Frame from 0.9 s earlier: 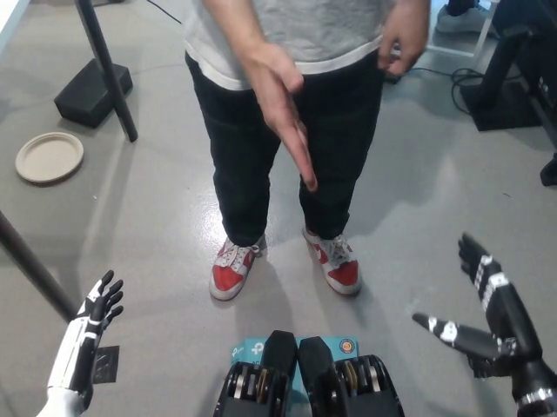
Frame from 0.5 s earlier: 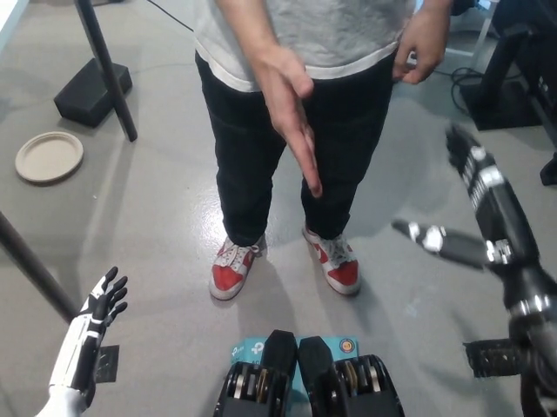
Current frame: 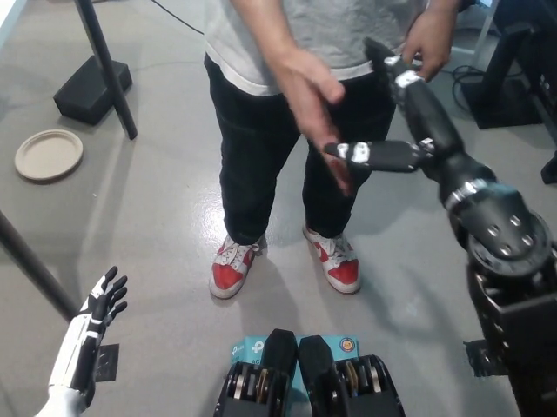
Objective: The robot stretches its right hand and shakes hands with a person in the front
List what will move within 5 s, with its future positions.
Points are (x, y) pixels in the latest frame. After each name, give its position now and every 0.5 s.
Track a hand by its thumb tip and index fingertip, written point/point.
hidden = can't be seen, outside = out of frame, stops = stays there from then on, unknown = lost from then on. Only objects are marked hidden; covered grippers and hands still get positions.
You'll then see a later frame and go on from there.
left robot hand: (116, 268)/(126, 277) (116, 263)/(126, 273) (115, 257)/(125, 267) (116, 257)/(127, 267) (117, 258)/(127, 268) (118, 260)/(129, 270) (118, 254)/(129, 264) (119, 255)/(130, 266) (119, 251)/(130, 262) stops
right robot hand: (325, 149)/(366, 39) (297, 152)/(340, 73) (282, 129)/(316, 85) (290, 77)/(312, 37) (303, 56)/(323, 16) (312, 125)/(329, 98) (288, 104)/(306, 72) (290, 76)/(300, 4) (332, 83)/(339, 13) (324, 116)/(337, 77) (307, 145)/(337, 89)
human hand on the left: (339, 96)/(349, 191) (365, 102)/(357, 170) (373, 100)/(371, 135) (387, 69)/(391, 95) (415, 55)/(412, 79) (388, 112)/(389, 135) (372, 96)/(373, 119) (404, 76)/(394, 94) (436, 78)/(428, 97) (402, 101)/(393, 130) (385, 104)/(371, 152)
human hand on the right: (404, 67)/(417, 79) (412, 72)/(424, 80) (413, 76)/(424, 81) (414, 76)/(424, 82) (412, 76)/(422, 83) (415, 76)/(426, 82) (412, 74)/(422, 79) (410, 74)/(420, 80) (410, 64)/(420, 72) (418, 67)/(428, 72) (413, 71)/(423, 76)

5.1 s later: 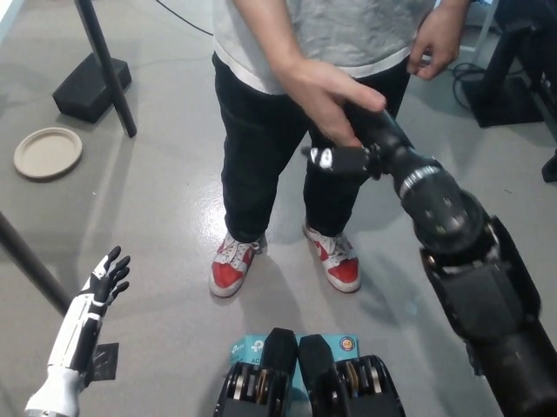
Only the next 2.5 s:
right robot hand: (303, 151)/(338, 89) (344, 188)/(379, 63) (446, 271)/(493, 179) (436, 307)/(482, 240) (428, 296)/(475, 225) (425, 293)/(472, 219)
human hand on the left: (383, 104)/(367, 156) (349, 66)/(356, 163) (230, 85)/(217, 126) (183, 70)/(173, 107) outside outside
human hand on the right: (411, 71)/(421, 76) (415, 71)/(426, 76) (385, 82)/(395, 88) (354, 80)/(364, 88) (330, 66)/(344, 78) (311, 67)/(327, 81)

